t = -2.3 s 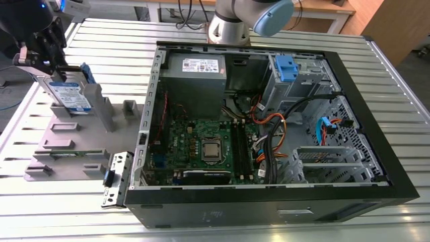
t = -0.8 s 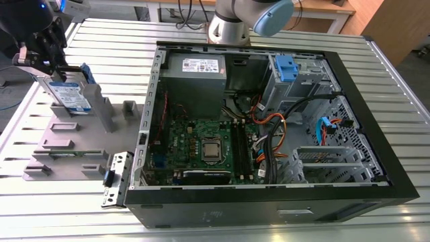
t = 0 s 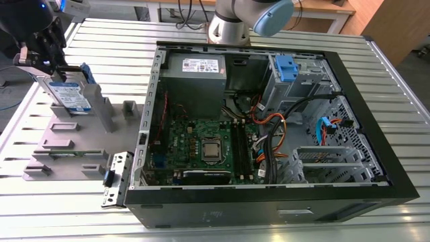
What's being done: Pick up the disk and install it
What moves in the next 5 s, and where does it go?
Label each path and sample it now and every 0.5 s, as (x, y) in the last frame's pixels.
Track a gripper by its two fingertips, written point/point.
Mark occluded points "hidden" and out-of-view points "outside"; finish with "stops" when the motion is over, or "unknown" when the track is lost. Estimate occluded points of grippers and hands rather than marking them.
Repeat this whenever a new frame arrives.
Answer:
hard disk in blue caddy: (73, 92) (73, 92) (72, 91) (71, 90) (70, 87) (68, 83) (68, 83) (67, 82) (65, 79) (63, 75) (59, 69)
gripper: (65, 71)/(61, 80) (65, 71)/(61, 80) (65, 71)/(61, 80) (63, 68)/(59, 77) (60, 63)/(56, 72) (59, 61)/(55, 70) (59, 61)/(55, 70) (59, 61)/(54, 70) (57, 58)/(53, 67) (54, 52)/(49, 61) (49, 44)/(44, 53)

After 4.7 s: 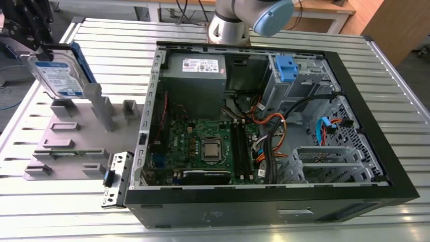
hard disk in blue caddy: (62, 74) (57, 66) (53, 58) (51, 54) (49, 52) (48, 49) (46, 45) (44, 42) (42, 39) stops
gripper: (52, 49)/(47, 58) (46, 40)/(41, 49) (40, 30)/(35, 39) (38, 26)/(32, 35) (38, 26)/(32, 35) (38, 26)/(32, 35) (37, 25)/(31, 34) (32, 17)/(26, 26) (27, 9)/(21, 18) stops

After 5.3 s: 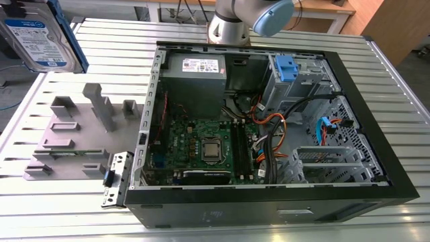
gripper: (26, 7)/(19, 16) (26, 6)/(19, 15) (25, 5)/(19, 14) (25, 4)/(18, 13) (24, 2)/(17, 11) (23, 2)/(16, 11) stops

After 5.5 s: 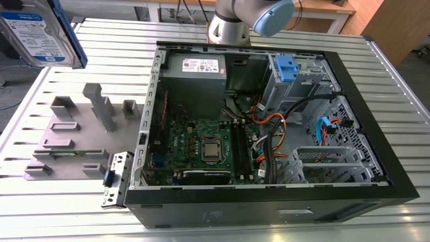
hard disk in blue caddy: (39, 31) (40, 31) (41, 31) (42, 31) (43, 31) (44, 31) (45, 31) stops
gripper: outside/(16, 8) outside/(17, 8) outside/(18, 9) outside/(20, 9) outside/(21, 9) outside/(22, 9) outside/(23, 9) outside/(24, 9) outside/(25, 9) stops

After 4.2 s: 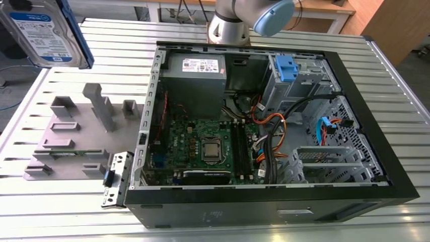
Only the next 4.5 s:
hard disk in blue caddy: (46, 31) (47, 31) (48, 31) (50, 32) (51, 32) (52, 32) (53, 32) (55, 32) stops
gripper: outside/(25, 9) outside/(27, 9) (35, 0)/(28, 9) (36, 0)/(30, 9) (37, 0)/(30, 9) (38, 0)/(32, 9) (39, 0)/(33, 9) (41, 0)/(35, 9) (43, 1)/(37, 10) (45, 1)/(39, 10)

